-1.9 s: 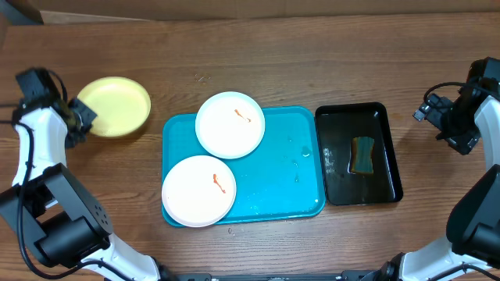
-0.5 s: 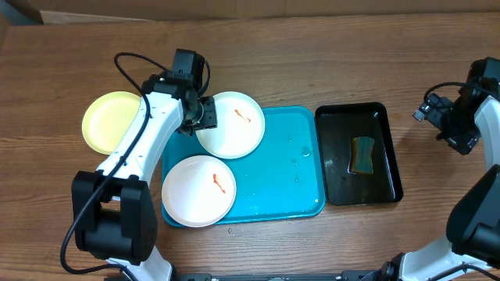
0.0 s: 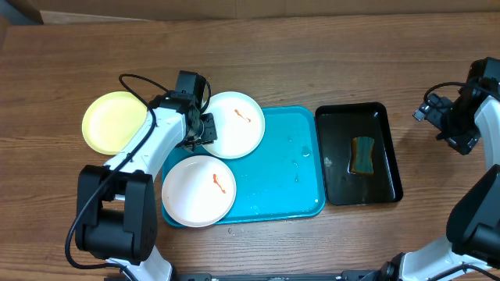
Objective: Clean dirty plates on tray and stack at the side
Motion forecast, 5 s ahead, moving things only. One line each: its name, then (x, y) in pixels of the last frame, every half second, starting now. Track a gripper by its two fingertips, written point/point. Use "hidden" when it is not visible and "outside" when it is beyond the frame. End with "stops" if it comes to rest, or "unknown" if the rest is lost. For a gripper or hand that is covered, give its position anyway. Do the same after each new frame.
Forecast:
white plate: (230, 125) (230, 125) (231, 125) (251, 139) (269, 151) stops
robot's left gripper: (198, 139)/(208, 137) (197, 137)/(204, 136) (199, 140)/(202, 139) (209, 145)/(210, 145) (234, 153)/(237, 153) (234, 149)/(240, 148) (234, 148)/(240, 147) (233, 144)/(241, 144) (232, 144)/(241, 144) (228, 144)/(244, 144) (220, 144)/(252, 144)

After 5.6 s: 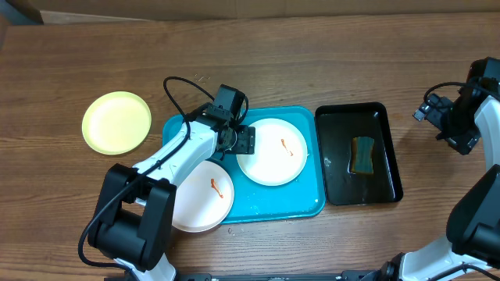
robot's left gripper: (222, 143)/(250, 143) (223, 142)/(250, 142) (225, 139)/(248, 139) (229, 140)/(243, 140) (230, 147)/(237, 147) (235, 148)/(242, 149) stops
robot's right gripper: (417, 120)/(450, 143) (417, 120)/(450, 143) (417, 120)/(450, 143) (417, 120)/(450, 143) (417, 120)/(450, 143) (403, 109)/(429, 133) (354, 141)/(376, 151) (350, 160)/(375, 167) (354, 171)/(365, 173) (348, 154)/(368, 158) (350, 147)/(368, 150)

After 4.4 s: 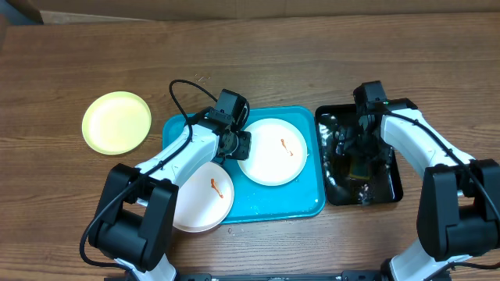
green and yellow sponge: (360, 162) (359, 164) (360, 162) (360, 161) (357, 160) (360, 150) (363, 151) (359, 147) (332, 121) (299, 129) (291, 143)
robot's left gripper: (233, 148)/(244, 149) (233, 148)/(245, 150) (233, 149)/(244, 150) (231, 146)/(240, 147) (231, 145)/(241, 146) (235, 144)/(235, 144) stops
robot's right gripper: (344, 152)/(372, 158) (346, 148)/(370, 153) (345, 156)/(375, 162) (351, 161)/(366, 164) (357, 157)/(357, 157) (360, 143)/(360, 143) (364, 147)/(364, 147) (364, 149)/(364, 149) (336, 118)/(336, 118) (295, 125)/(295, 125) (290, 141)/(290, 141)

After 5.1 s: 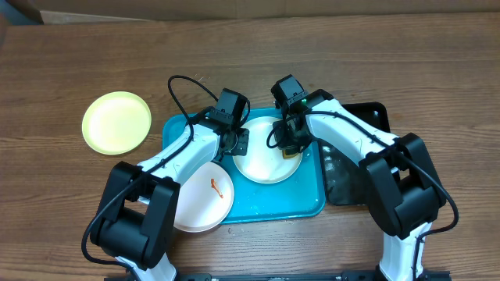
white plate: (267, 150) (267, 150) (266, 150) (266, 150) (266, 150) (266, 150) (266, 150) (266, 150) (265, 149) (262, 146) (261, 119)
green and yellow sponge: (291, 146) (274, 152) (302, 145) (348, 136) (352, 144) (352, 143) (351, 140) stops
robot's left gripper: (233, 143)/(233, 143) (232, 143)/(233, 143) (232, 143)/(233, 143) (232, 143)/(233, 143) (232, 143)/(233, 143) (231, 143)/(233, 143) (231, 143)/(234, 143) (231, 143)/(234, 143) (229, 142)/(236, 143) (232, 143)/(232, 143) (221, 107)/(221, 107)
robot's right gripper: (289, 143)/(289, 143) (274, 152)/(274, 152) (281, 140)/(281, 140) (350, 136)/(350, 136) (340, 144)/(363, 146) (347, 144)/(356, 145) (343, 134)/(356, 135) (347, 151)/(356, 152) (340, 117)/(374, 122) (365, 109)/(400, 122) (365, 98)/(400, 110)

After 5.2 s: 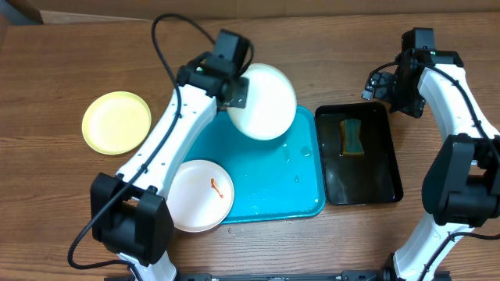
white plate: (261, 101) (318, 98) (342, 97) (287, 93) (184, 83) (119, 93) (109, 108) (116, 122) stops
robot's left gripper: (230, 91)/(230, 91) (295, 83)/(295, 83) (315, 86)/(315, 86) (264, 94)/(264, 94) (131, 95)/(131, 95) (86, 111)/(87, 111) (72, 132)/(72, 132) (77, 150)/(102, 122) (145, 159)/(166, 145) (171, 188)/(182, 184) (150, 196)/(164, 188)

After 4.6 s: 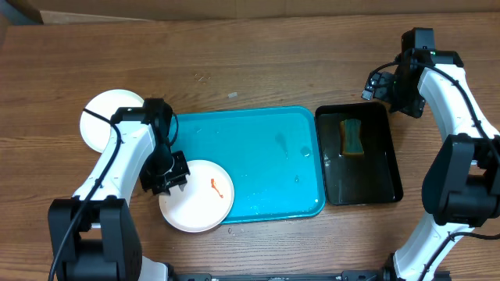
pinkish white plate: (196, 196) (196, 196) (196, 196) (196, 196) (200, 192) (221, 171) (240, 169) (243, 169) (243, 169) (243, 169) (245, 159)
robot's left gripper: (171, 194)/(181, 190) (149, 198)/(164, 190) (148, 207)/(160, 198) (160, 211)/(168, 206) (169, 217)/(170, 216) (189, 183)/(189, 183) (206, 180)/(216, 176) (195, 164)/(208, 161) (203, 169)/(213, 166) (206, 166)/(213, 164) (213, 161)/(213, 161)
robot's right gripper: (365, 98)/(400, 110) (365, 98)/(400, 110) (366, 98)/(400, 110) (365, 98)/(400, 110) (365, 98)/(400, 110) (365, 98)/(400, 110) (365, 98)/(400, 110) (365, 98)/(400, 110) (365, 98)/(400, 110) (365, 98)/(400, 110) (353, 104)/(383, 116)

